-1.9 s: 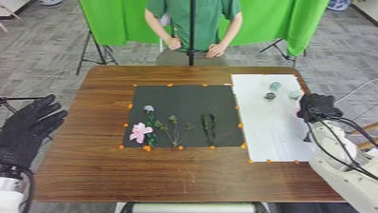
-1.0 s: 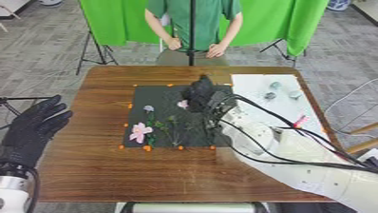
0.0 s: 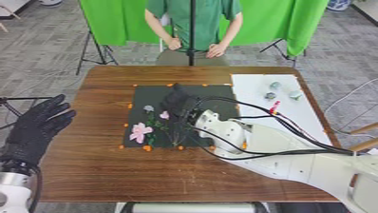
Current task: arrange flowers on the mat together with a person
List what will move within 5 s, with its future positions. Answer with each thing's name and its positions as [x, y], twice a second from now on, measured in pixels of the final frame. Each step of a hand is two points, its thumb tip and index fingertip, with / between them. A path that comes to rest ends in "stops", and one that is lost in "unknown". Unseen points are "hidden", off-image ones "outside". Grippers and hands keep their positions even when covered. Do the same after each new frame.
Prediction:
dark blue flower: [270, 96] [270, 96] [270, 96] [270, 96] [270, 96] [270, 96] [270, 96] [270, 96] [245, 91] [213, 99] [186, 117]
right robot hand: [169, 117]/[162, 108] [184, 109]/[176, 96] [198, 100]/[190, 84] [217, 99]/[209, 82] [242, 109]/[237, 95] [267, 119]/[265, 109] [281, 125]/[281, 116] [279, 124]/[280, 116] [278, 123]/[278, 115] [276, 121]/[276, 113] [272, 119]/[273, 111]
human hand on the left: [179, 41]/[179, 47] [179, 41]/[179, 47] [179, 41]/[179, 47] [174, 41]/[173, 47] [160, 41]/[159, 46] [147, 40]/[144, 46] [181, 56]/[184, 60] [250, 87]/[258, 86] [243, 93]/[251, 91] [209, 99]/[217, 96] [182, 113]/[189, 111]

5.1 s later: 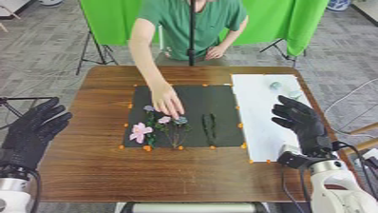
light blue flower: [295, 95] [295, 95] [295, 95] hidden hidden [283, 95] [255, 96] [226, 96] [211, 100] [208, 103] [207, 105]
right robot hand: [272, 119]/[272, 111] [274, 121]/[273, 113] [277, 115]/[277, 107] [282, 102]/[283, 88] [285, 103]/[286, 87] [277, 102]/[278, 87] [251, 102]/[249, 89] [225, 103]/[220, 91] [212, 106]/[205, 95] [209, 109]/[202, 98] [209, 110]/[202, 99]
human hand on the left: [176, 115]/[183, 114] [177, 74]/[180, 77] [177, 42]/[178, 47] stops

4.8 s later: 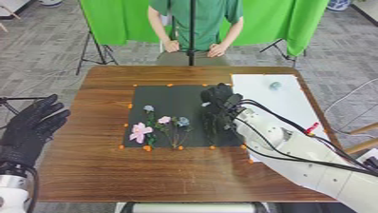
light blue flower: [207, 105] [207, 105] [206, 107] [207, 109] [207, 111] stops
pale teal flower: [275, 86] [275, 86] [275, 86] [275, 86] [275, 86] [275, 86] [275, 86] [275, 86] [268, 88] [260, 90] [248, 98]
right robot hand: [209, 110]/[203, 99] [209, 111]/[202, 99] [207, 110]/[203, 95] [208, 108]/[204, 92] [210, 106]/[205, 89] [222, 104]/[219, 88] [251, 102]/[251, 89] [280, 99]/[284, 89] [286, 106]/[290, 97] [287, 116]/[291, 107] [287, 124]/[290, 115]
human hand on the left: [178, 44]/[178, 50] [178, 44]/[178, 50] [178, 44]/[178, 50] [178, 44]/[178, 50] [178, 44]/[178, 50] [190, 44]/[191, 49] [221, 45]/[225, 46] [252, 46]/[258, 44] [258, 60]/[264, 60] [256, 77]/[263, 80] [249, 96]/[256, 102]

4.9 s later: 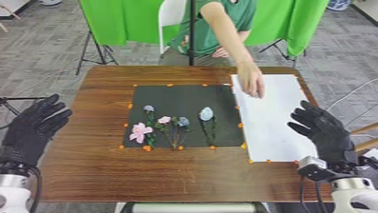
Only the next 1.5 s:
pale teal flower: [253, 92] [228, 118] [223, 126] [224, 127]
right robot hand: [288, 124]/[291, 115] [283, 123]/[286, 114] [281, 120]/[284, 111] [279, 119]/[282, 110]
human hand on the left: [255, 91]/[262, 96] [227, 117]/[233, 123] [221, 121]/[225, 127] [239, 51]/[244, 55]

